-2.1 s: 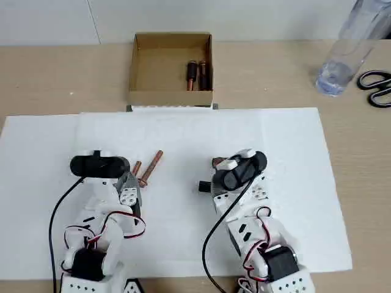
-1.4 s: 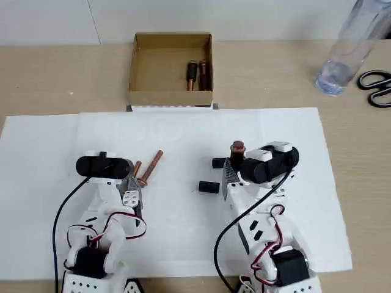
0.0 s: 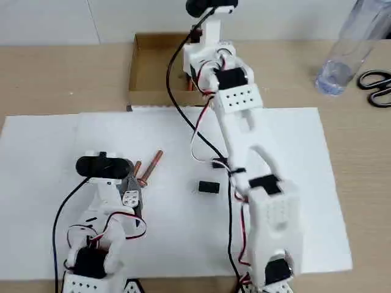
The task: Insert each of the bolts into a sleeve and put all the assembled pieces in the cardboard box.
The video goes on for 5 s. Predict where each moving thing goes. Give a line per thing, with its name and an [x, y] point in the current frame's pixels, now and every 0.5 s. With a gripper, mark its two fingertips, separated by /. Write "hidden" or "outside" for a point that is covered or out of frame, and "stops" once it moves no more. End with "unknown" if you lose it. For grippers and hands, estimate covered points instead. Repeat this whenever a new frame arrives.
copper bolt: [196, 39] [189, 45] [171, 55] [148, 63] [145, 62] [141, 60] stops
black sleeve: [196, 37] [189, 44] [172, 53] [150, 60] [146, 59] [141, 57] stops
left gripper: [123, 161]/[128, 162] [123, 161]/[128, 162] [123, 161]/[128, 162] [123, 163]/[127, 164] [121, 168]/[125, 169] [119, 173]/[123, 174] [118, 173]/[123, 174] [116, 174]/[121, 175] [112, 176]/[117, 177] [107, 178]/[112, 178] [106, 179]/[111, 179]
right gripper: [189, 45]/[203, 42] [182, 49]/[196, 46] [184, 53]/[202, 50] [195, 68]/[214, 62] [200, 99]/[210, 89] [206, 131]/[206, 115] [211, 160]/[209, 143] [214, 184]/[211, 166] [212, 187]/[209, 169] [210, 190]/[207, 173] [210, 192]/[207, 176]

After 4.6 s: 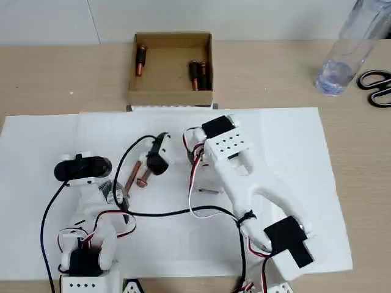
black sleeve: [209, 187] hidden hidden hidden hidden [263, 182] [273, 188] [289, 199] [290, 197] [290, 195] [290, 194]
left gripper: [106, 179]/[111, 179] [106, 179]/[111, 179] [106, 179]/[111, 179] [106, 179]/[111, 179] [106, 179]/[111, 179] [102, 172]/[108, 172] [100, 163]/[106, 163] [102, 157]/[108, 157] [116, 165]/[125, 166] [122, 176]/[137, 179] [122, 176]/[139, 183]
right gripper: [210, 190]/[206, 173] [210, 192]/[208, 176] [209, 193]/[208, 179] [208, 191]/[208, 179] [221, 178]/[220, 166] [249, 180]/[249, 168] [272, 193]/[273, 181] [288, 204]/[290, 192] [289, 202]/[291, 191] [290, 200]/[291, 188] [290, 199]/[291, 187]

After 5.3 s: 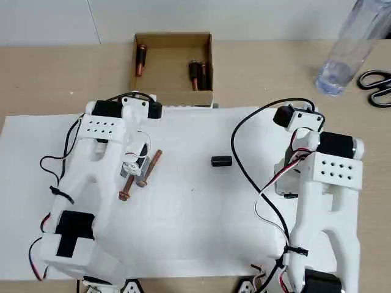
copper bolt: [130, 181] [130, 181] [130, 181] [131, 168] [136, 160] [131, 156] [133, 150] [135, 149] [137, 147] stops
left gripper: [122, 175]/[139, 184] [120, 183]/[134, 189] [123, 185]/[133, 190] [124, 174]/[132, 179] [126, 162]/[131, 170] [123, 154]/[125, 163] [125, 148]/[126, 157] [125, 135]/[127, 146] [126, 122]/[128, 135] [127, 106]/[128, 121] [122, 100]/[130, 105]

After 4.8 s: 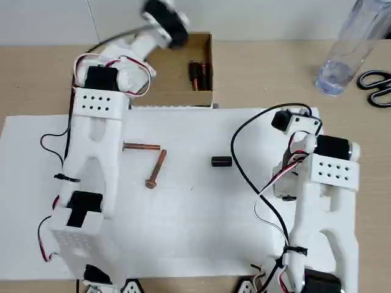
copper bolt: [139, 146] [139, 146] [139, 146] [139, 146] [139, 146] [138, 148] [137, 149] [136, 151] [132, 144] [136, 125] [136, 111]
left gripper: [125, 87]/[129, 103] [117, 119]/[132, 109] [123, 152]/[137, 140] [124, 152]/[138, 140] [125, 153]/[138, 140] [124, 155]/[135, 143] [124, 156]/[133, 145] [125, 154]/[132, 146] [122, 141]/[129, 134] [127, 113]/[136, 111] [128, 100]/[139, 98]
right gripper: [288, 201]/[290, 190] [289, 200]/[290, 188] [289, 200]/[290, 188] [289, 200]/[290, 188] [289, 200]/[290, 188] [289, 200]/[290, 188] [289, 200]/[290, 188] [289, 200]/[290, 188] [289, 198]/[291, 186] [280, 177]/[289, 169] [245, 175]/[256, 167]

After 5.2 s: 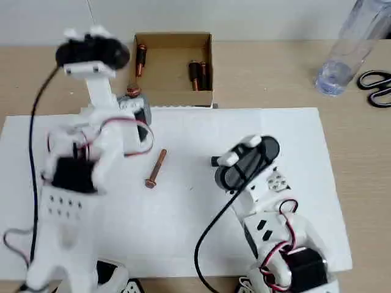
copper bolt: [136, 106] [157, 120] [177, 135] [185, 143] [188, 150] [188, 148] [189, 149] [190, 152] [192, 154] [194, 161] [196, 169]
black sleeve: hidden hidden [192, 172] [197, 170] [201, 167] [200, 169] stops
left gripper: [128, 96]/[139, 95] [146, 110]/[158, 108] [164, 124]/[176, 121] [171, 133]/[183, 131] [174, 140]/[187, 138] [174, 138]/[187, 137] [175, 139]/[188, 138] [177, 141]/[190, 141] [179, 143]/[192, 143] [181, 151]/[194, 153] [183, 159]/[196, 163]
right gripper: [229, 177]/[239, 168] [210, 177]/[221, 168] [192, 178]/[202, 168] [192, 175]/[203, 165] [195, 172]/[206, 163] [194, 174]/[205, 164] stops

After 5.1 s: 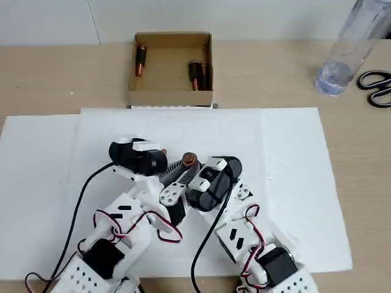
copper bolt: [196, 171] [199, 170] [199, 173] [209, 167] [221, 160] [236, 149] [233, 109] [207, 49] [196, 59] [185, 69] [178, 74]
black sleeve: [198, 170] [198, 168] [199, 172] [208, 165] [220, 160] [236, 149] [233, 109] [207, 48] [196, 59] [185, 71] [178, 78]
left gripper: [184, 161]/[197, 165] [184, 162]/[200, 169] [175, 161]/[197, 174] [143, 141]/[156, 147] [117, 132]/[122, 133] [114, 164]/[119, 165] [118, 167]/[123, 167] stops
right gripper: [192, 175]/[203, 165] [193, 173]/[204, 164] [194, 175]/[205, 166] [202, 169]/[215, 161] [213, 163]/[227, 157] [229, 152]/[244, 147] [225, 113]/[240, 110] [200, 54]/[214, 50] [192, 54]/[209, 50] [184, 55]/[204, 50] [179, 56]/[201, 49]

